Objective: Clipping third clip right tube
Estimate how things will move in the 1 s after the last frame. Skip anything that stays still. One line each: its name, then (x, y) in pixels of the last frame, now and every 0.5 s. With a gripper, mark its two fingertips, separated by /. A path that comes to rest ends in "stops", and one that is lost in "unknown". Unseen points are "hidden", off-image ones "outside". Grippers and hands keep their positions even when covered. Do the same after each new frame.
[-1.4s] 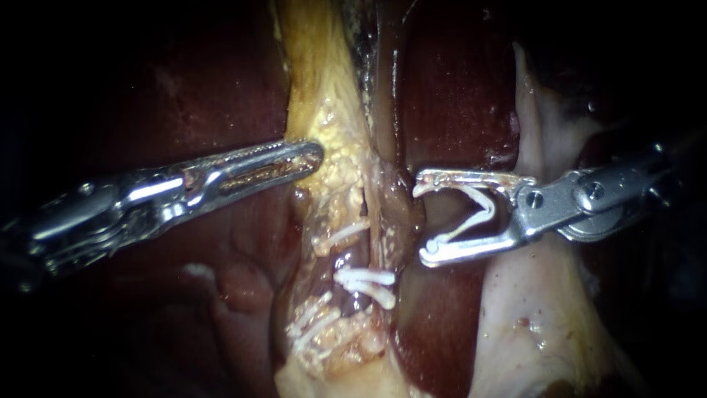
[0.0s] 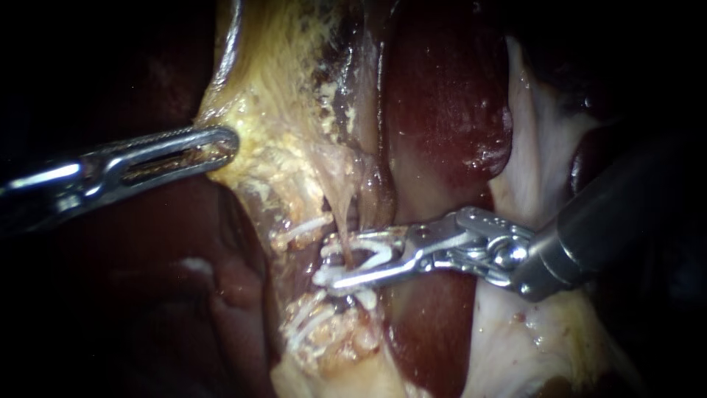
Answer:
white surgical clip: (352, 262) (336, 246) (325, 233)
right gripper: (324, 247)/(330, 286) (298, 232)/(305, 265) (288, 224)/(291, 242)

